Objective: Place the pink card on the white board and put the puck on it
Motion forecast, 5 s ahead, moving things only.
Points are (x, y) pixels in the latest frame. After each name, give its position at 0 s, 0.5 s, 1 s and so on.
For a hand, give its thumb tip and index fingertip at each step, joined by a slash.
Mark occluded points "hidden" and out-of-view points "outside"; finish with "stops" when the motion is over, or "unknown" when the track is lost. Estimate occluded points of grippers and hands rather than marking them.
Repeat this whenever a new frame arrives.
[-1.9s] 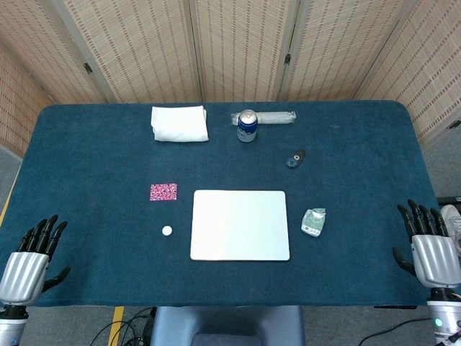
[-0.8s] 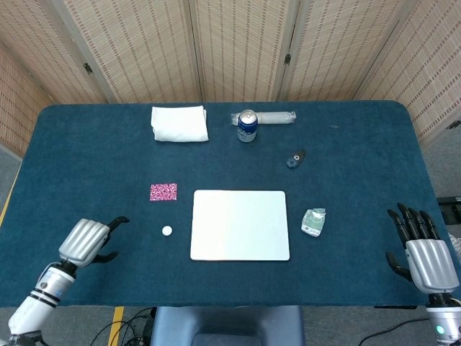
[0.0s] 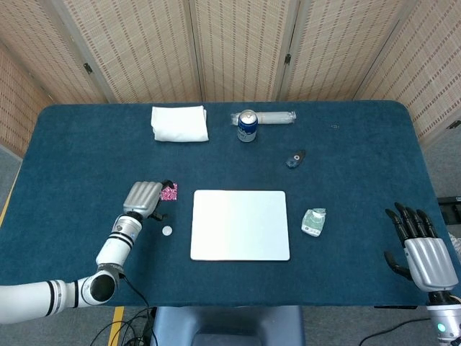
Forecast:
pink patterned card: (164, 192) (164, 192) (164, 192) (164, 192) (164, 192) (164, 193) (171, 196) (197, 222) (231, 243) (239, 230) (236, 224)
left robot hand: (166, 216)/(174, 187) (159, 209)/(160, 184) (162, 206)/(162, 183) (164, 203)/(165, 183) (165, 202)/(165, 184) (165, 203)/(164, 184) (171, 207)/(171, 187) (196, 231)/(195, 213) (229, 253)/(231, 234) (236, 241)/(238, 218) (234, 235)/(238, 203)
right robot hand: (385, 252)/(386, 210) (385, 254)/(385, 211) (387, 254)/(388, 211) (391, 253)/(393, 210) (393, 253)/(396, 210) (392, 253)/(394, 210) (389, 254)/(390, 211) (390, 261)/(393, 217) (396, 270)/(401, 223) (399, 266)/(404, 220) (400, 264)/(406, 219)

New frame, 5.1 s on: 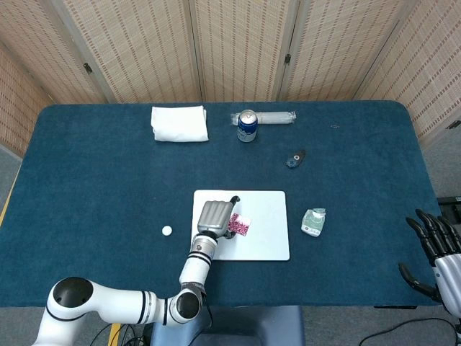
small white puck: (167, 231) (167, 231) (167, 231) (167, 231) (167, 231) (169, 231) (174, 233) (198, 234) (225, 234) (241, 232) (244, 228)
left robot hand: (234, 234)/(238, 200) (215, 239)/(219, 215) (180, 236)/(181, 218) (174, 239)/(175, 222) (171, 239)/(170, 224) (171, 239)/(170, 225) (176, 241)/(175, 227) (199, 240)/(198, 226) (225, 241)/(226, 227) (242, 239)/(243, 226) (244, 235)/(246, 222)
right robot hand: (401, 264)/(406, 218) (390, 269)/(393, 224) (383, 274)/(382, 229) (383, 275)/(382, 230) (382, 274)/(381, 230) (381, 273)/(381, 230) (382, 273)/(382, 229) (385, 273)/(385, 229) (395, 272)/(398, 227) (406, 272)/(412, 226) (410, 270)/(418, 223)

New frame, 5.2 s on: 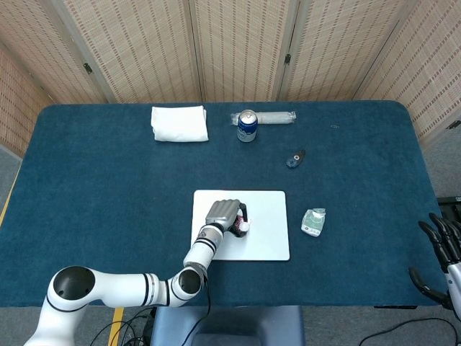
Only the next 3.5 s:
small white puck: (244, 226) (243, 224) (239, 222) (237, 222) stops
left robot hand: (244, 233)/(246, 221) (243, 230)/(244, 218) (239, 228)/(241, 216) (237, 229)/(239, 216) (236, 233)/(241, 215) (230, 242)/(238, 211) (135, 246)/(139, 195) (65, 274)/(55, 227)
right robot hand: (411, 269)/(419, 222) (412, 267)/(421, 221) (412, 267)/(421, 221) (411, 268)/(420, 221) (409, 269)/(418, 222) (403, 271)/(409, 226) (393, 265)/(397, 221) (390, 257)/(394, 214)

